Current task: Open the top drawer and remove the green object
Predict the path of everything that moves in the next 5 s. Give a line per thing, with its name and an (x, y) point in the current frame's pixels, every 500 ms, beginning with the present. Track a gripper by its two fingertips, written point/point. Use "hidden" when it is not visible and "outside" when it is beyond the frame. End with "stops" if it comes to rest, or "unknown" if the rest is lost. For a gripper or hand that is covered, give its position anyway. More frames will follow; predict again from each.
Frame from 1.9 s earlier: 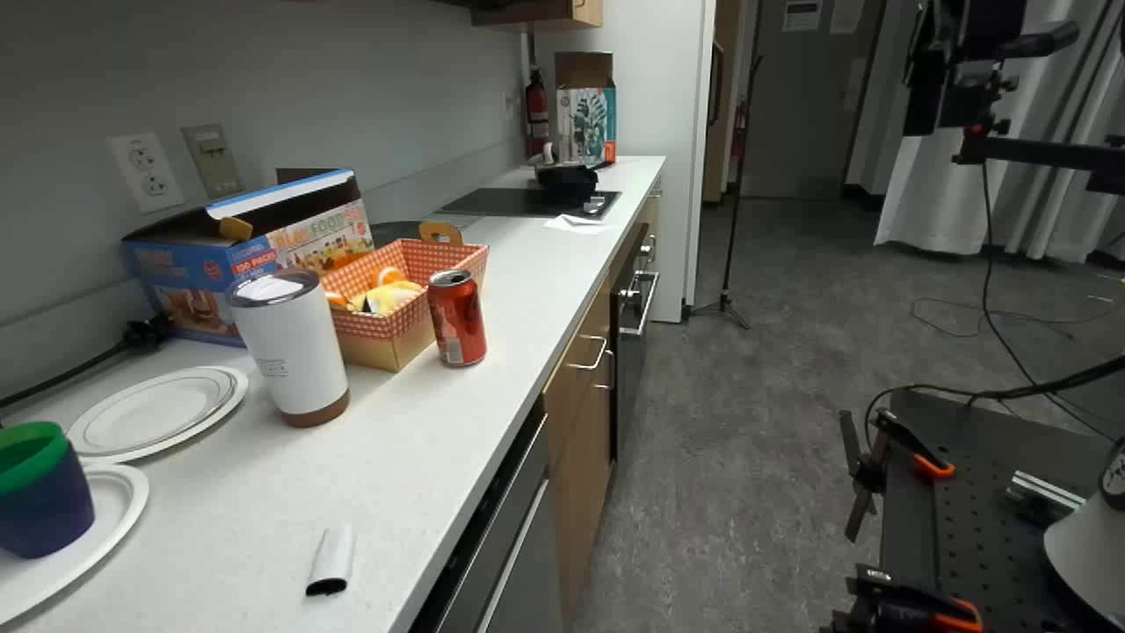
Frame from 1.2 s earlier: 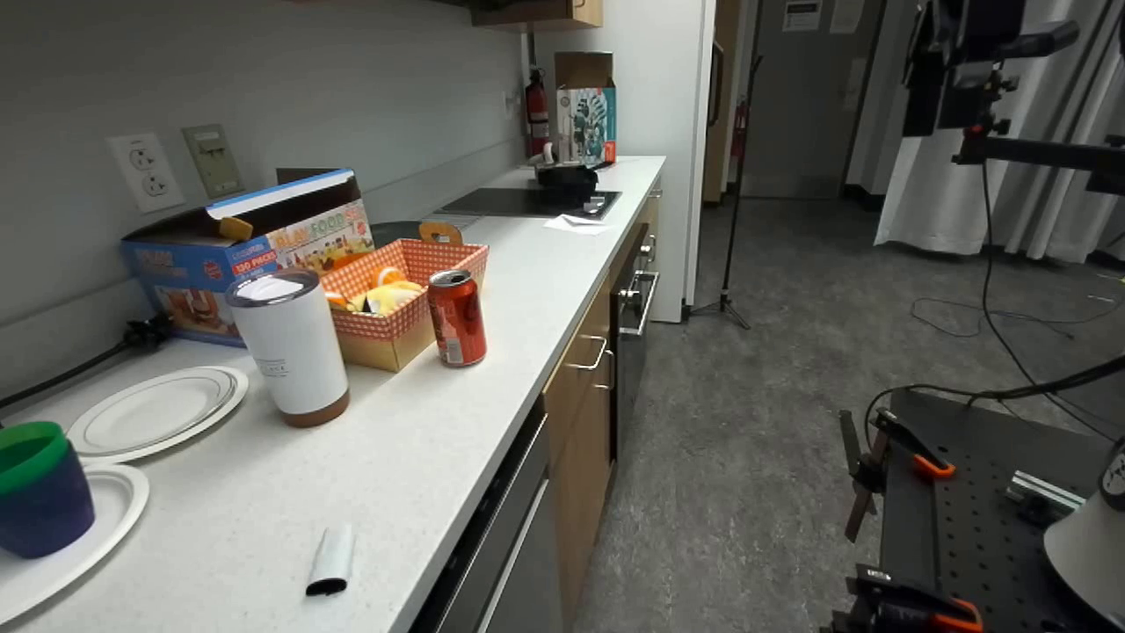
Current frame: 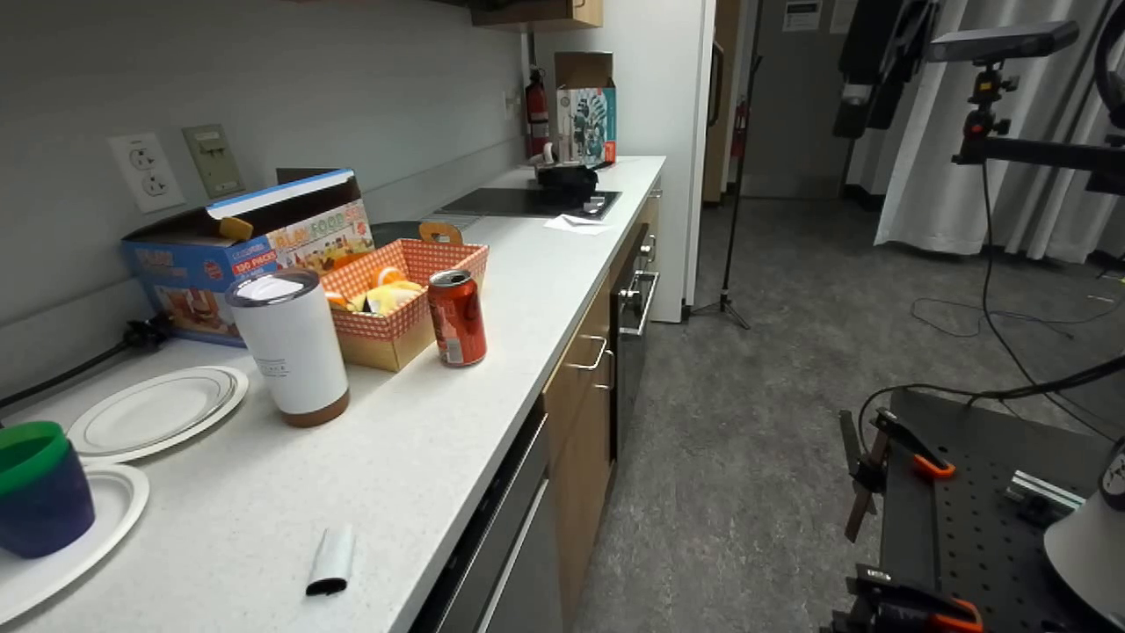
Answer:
gripper: (876, 125)/(848, 135) (842, 138)/(802, 144) (790, 188)/(747, 195) (756, 214)/(713, 223) (754, 218)/(711, 225) (722, 263)/(678, 265) (679, 307)/(635, 307) (674, 309)/(631, 309) (670, 322)/(628, 321) (650, 338)/(610, 331) (637, 357)/(598, 349)

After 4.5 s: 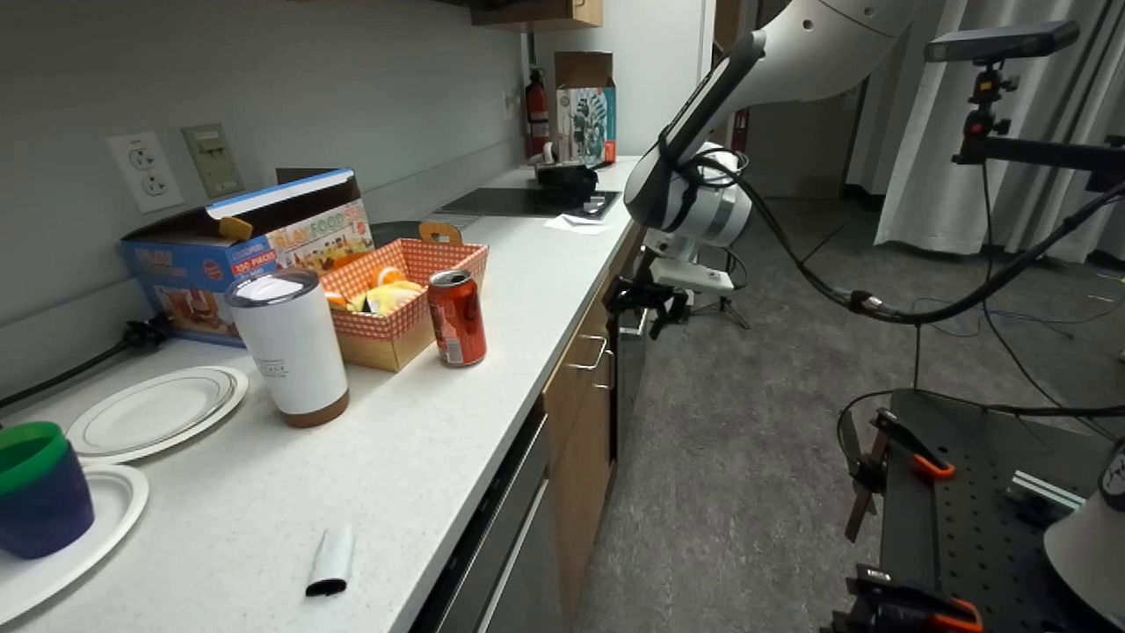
white drawer with wooden front: (499, 357) (504, 358) (508, 358) (519, 360) (554, 364) (557, 364) (557, 364) (557, 364) (557, 364) (557, 364) (591, 369)
green plush pear: hidden hidden hidden hidden (582, 322) (584, 324) (584, 324) (584, 324) (584, 324) (584, 324) (611, 326)
gripper: (651, 336)/(611, 330) (638, 357)/(599, 348) (637, 360)/(599, 351) (662, 366)/(622, 355) (721, 374)/(675, 360) (765, 357)/(716, 342) (737, 305)/(691, 298) (690, 264)/(647, 256) (683, 312)/(641, 306) (674, 322)/(633, 315) (702, 331)/(659, 325)

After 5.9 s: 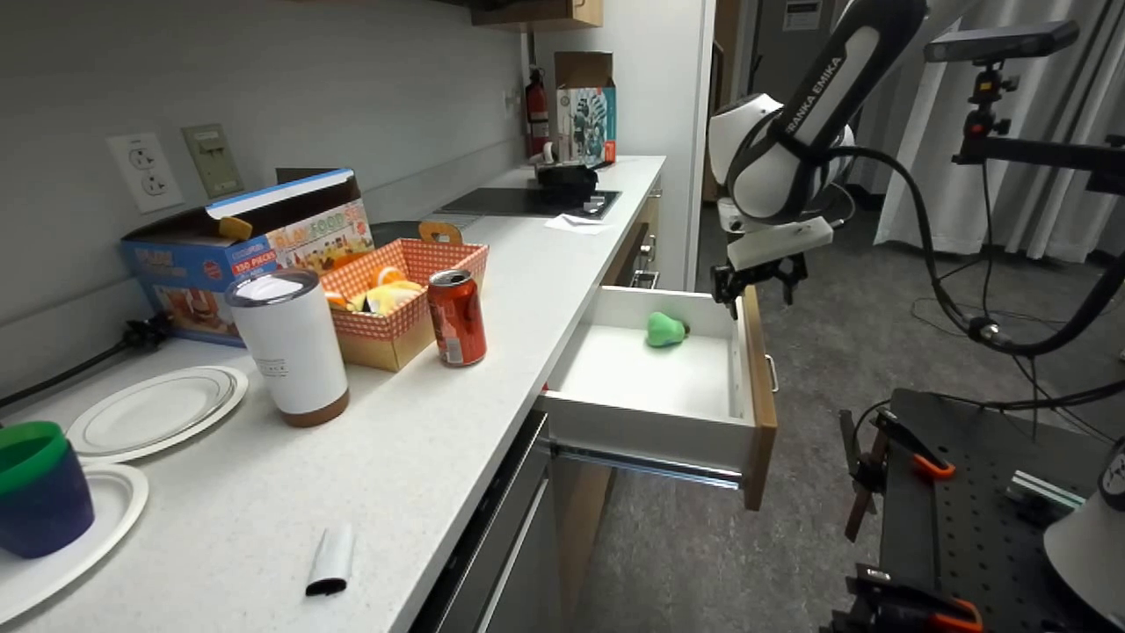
gripper: (785, 302)/(736, 316) (751, 261)/(703, 277) (730, 249)/(685, 260) (727, 255)/(683, 264) (710, 270)/(671, 275) (697, 286)/(660, 290) (682, 306)/(645, 310) (677, 315)/(639, 318) (671, 314)/(646, 315) (665, 313)/(661, 313) (662, 314)/(660, 314)

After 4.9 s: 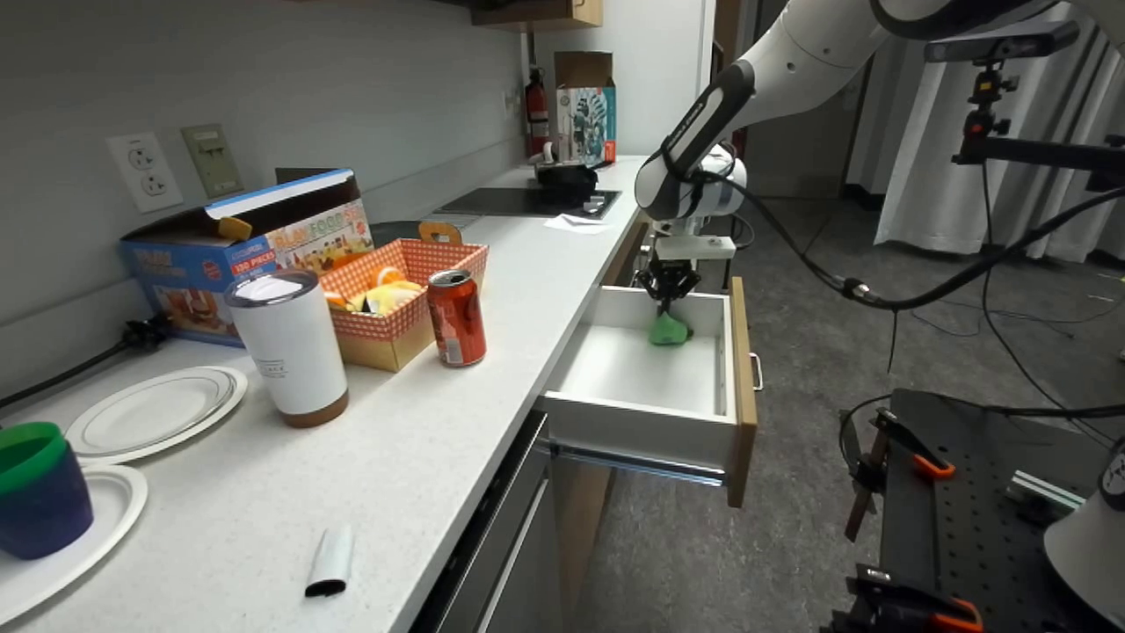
green plush pear: (668, 329) (653, 310) (640, 244) (575, 226) (511, 208) (465, 220) (432, 253) (399, 285) (392, 292) stops
gripper: (665, 314)/(663, 314) (649, 296)/(647, 296) (634, 225)/(632, 226) (579, 175)/(577, 176) (511, 165)/(510, 166) (431, 212)/(429, 213) (403, 224)/(389, 232) (424, 214)/(390, 232) (436, 197)/(394, 212) (449, 177)/(403, 190) (485, 162)/(437, 170)

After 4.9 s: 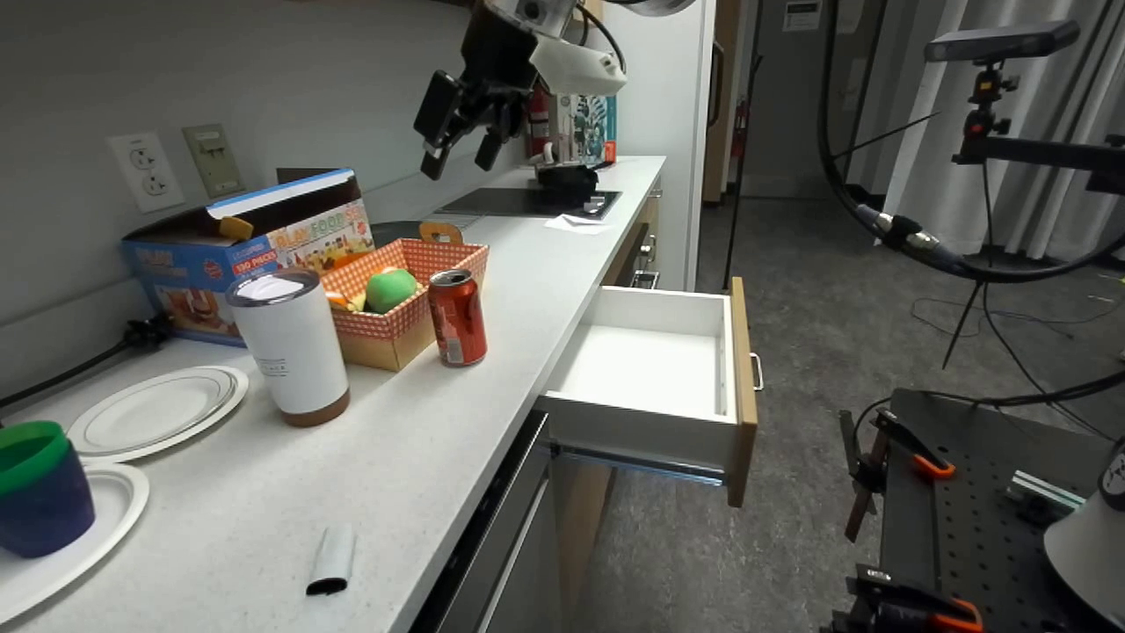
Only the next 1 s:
gripper: (480, 164)/(431, 172) (508, 158)/(460, 162) (509, 158)/(460, 162)

